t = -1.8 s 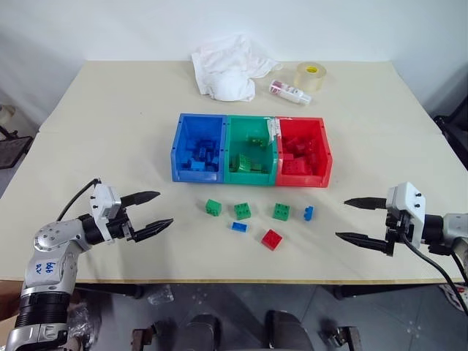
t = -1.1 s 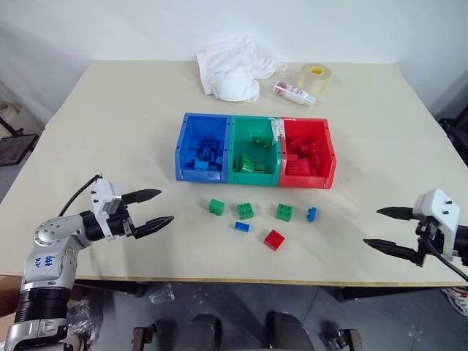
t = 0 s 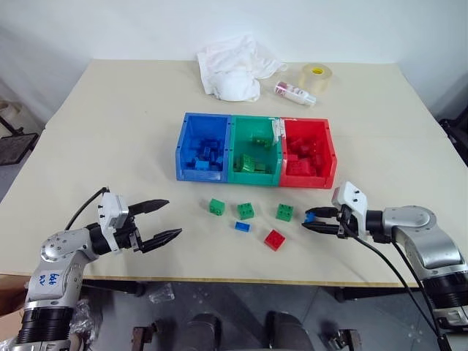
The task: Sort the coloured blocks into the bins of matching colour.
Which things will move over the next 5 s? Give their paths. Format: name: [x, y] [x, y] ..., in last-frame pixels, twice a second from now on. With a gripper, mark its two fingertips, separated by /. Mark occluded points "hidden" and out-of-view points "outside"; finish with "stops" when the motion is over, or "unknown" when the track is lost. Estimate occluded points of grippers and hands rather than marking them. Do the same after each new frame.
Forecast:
small blue block: [309, 217] [237, 177] [193, 153] [195, 153] [198, 152] [198, 152] [198, 152] [195, 153] [198, 152] stops
green square block: [284, 213] [277, 212] [274, 211] [275, 211] [278, 211] [278, 196] [270, 164] [252, 148] [254, 147] stops
green square block: [245, 211] [239, 212] [235, 212] [236, 211] [238, 211] [238, 211] [238, 211] [237, 211] [239, 211] stops
green square block: [216, 207] [210, 209] [206, 210] [207, 209] [210, 208] [210, 208] [210, 208] [208, 208] [210, 207] stops
left gripper: [170, 201]/[182, 230] [171, 194]/[184, 222] [173, 190]/[186, 217] [172, 192]/[185, 219] [173, 192]/[185, 219] [172, 194]/[186, 221] [172, 194]/[186, 221] [175, 192]/[189, 219] [172, 193]/[185, 220] [175, 192]/[187, 220] [178, 195]/[191, 224]
right gripper: [305, 212]/[301, 224] [242, 157]/[235, 171] [213, 125]/[200, 147] [267, 174]/[258, 202] [304, 205]/[298, 238] [287, 189]/[281, 212] [268, 154]/[262, 172] [257, 121]/[241, 152] [306, 198]/[301, 234] [296, 223]/[297, 260] [266, 224]/[269, 251]

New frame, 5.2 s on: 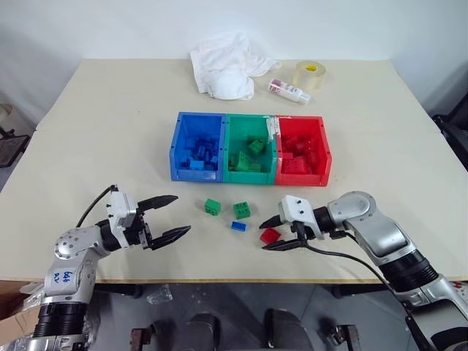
red square block: [270, 236] [276, 182] [289, 147] [294, 148] [292, 147] [291, 147] [288, 146] hidden hidden hidden [290, 147]
green square block: [241, 211] [241, 211] [238, 211] [243, 211] [241, 211] [240, 210] [239, 209] [235, 170] [240, 148] [239, 155] [239, 155]
left gripper: [178, 197]/[192, 227] [181, 196]/[193, 225] [181, 191]/[194, 220] [181, 189]/[193, 218] [177, 189]/[187, 218] [172, 190]/[182, 219] [166, 194]/[180, 224] [166, 191]/[180, 220] [171, 188]/[184, 217] [171, 190]/[182, 220] [169, 196]/[177, 227]
right gripper: [259, 227]/[262, 248] [269, 170]/[265, 191] [295, 121]/[279, 148] [305, 160]/[294, 191] [328, 210]/[321, 241] [269, 195]/[264, 225] [239, 201]/[238, 219] [236, 161]/[230, 179] [246, 136]/[237, 163] [288, 171]/[282, 205] [318, 212]/[317, 243]

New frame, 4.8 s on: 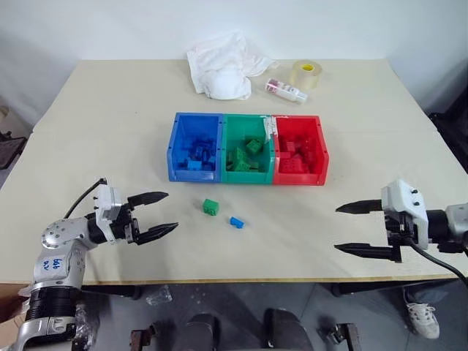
small blue block: [199, 152] [199, 152] [199, 152] [196, 153] [190, 154] [190, 154] [196, 153] [202, 151] [205, 151] [207, 150] hidden
small blue block: [237, 223] [236, 222] [236, 222] [224, 207] [197, 175] [184, 155] [191, 154] [197, 153] [200, 152] [203, 152] hidden
green square block: [211, 208] [211, 208] [211, 208] [209, 208] [203, 210] [203, 210] [209, 208] [213, 207] [215, 206] [217, 193] [246, 140]
left gripper: [169, 194]/[178, 224] [168, 199]/[175, 233] [167, 205]/[172, 241] [168, 205]/[173, 242] [170, 199]/[176, 236] [172, 193]/[180, 228] [158, 199]/[171, 232] [148, 212]/[167, 242] [202, 194]/[216, 221] [216, 185]/[228, 200] [249, 131]/[258, 147]
right gripper: [335, 211]/[334, 246] [293, 214]/[292, 238] [251, 217]/[250, 230] [226, 197]/[222, 210] [207, 148]/[197, 170] [223, 140]/[214, 172] [281, 182]/[281, 218] [306, 193]/[308, 228] [305, 193]/[303, 229] [311, 191]/[305, 226] [327, 181]/[316, 216]

